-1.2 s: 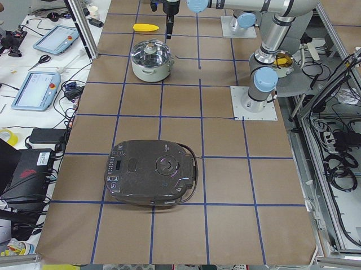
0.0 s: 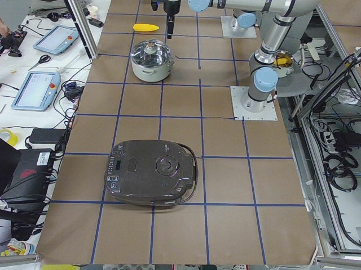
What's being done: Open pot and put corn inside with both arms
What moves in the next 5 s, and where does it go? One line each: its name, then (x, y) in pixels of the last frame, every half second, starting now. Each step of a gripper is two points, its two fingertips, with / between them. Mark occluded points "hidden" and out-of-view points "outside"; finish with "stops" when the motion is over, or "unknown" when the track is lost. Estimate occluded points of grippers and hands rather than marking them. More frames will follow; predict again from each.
glass pot lid: (151, 52) (151, 52) (151, 52) (151, 52) (151, 52) (151, 52) (151, 52) (150, 53) (145, 57) (141, 60) (139, 68)
right gripper: (169, 39)/(170, 35) (169, 39)/(170, 35) (167, 40)/(168, 36) (163, 42)/(163, 38) (153, 47)/(154, 43) (151, 49)/(152, 45) (150, 51)/(150, 46) (148, 52)/(149, 48) (144, 55)/(144, 51) (139, 57)/(140, 54) (136, 65)/(137, 61)

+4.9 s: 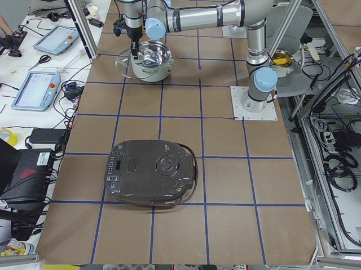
glass pot lid: (138, 63) (143, 92) (149, 102) (155, 110) (158, 115) stops
yellow corn cob: hidden (144, 23) (145, 28) (147, 34) (148, 41) (149, 50) (150, 58) (150, 60) stops
right gripper: (135, 59)/(136, 56) (138, 89)/(139, 86) (144, 100)/(145, 96) (151, 108)/(151, 104) (154, 112)/(154, 108) (153, 113)/(154, 108) (152, 105)/(154, 99) (152, 75)/(155, 68) (153, 53)/(156, 47) (157, 48)/(158, 43) (160, 43)/(161, 39)
left gripper: outside (143, 25)/(143, 21) (144, 31)/(144, 27) (145, 36)/(146, 32) (147, 42)/(147, 38) (148, 49)/(149, 45) (149, 54)/(149, 50) outside outside outside outside

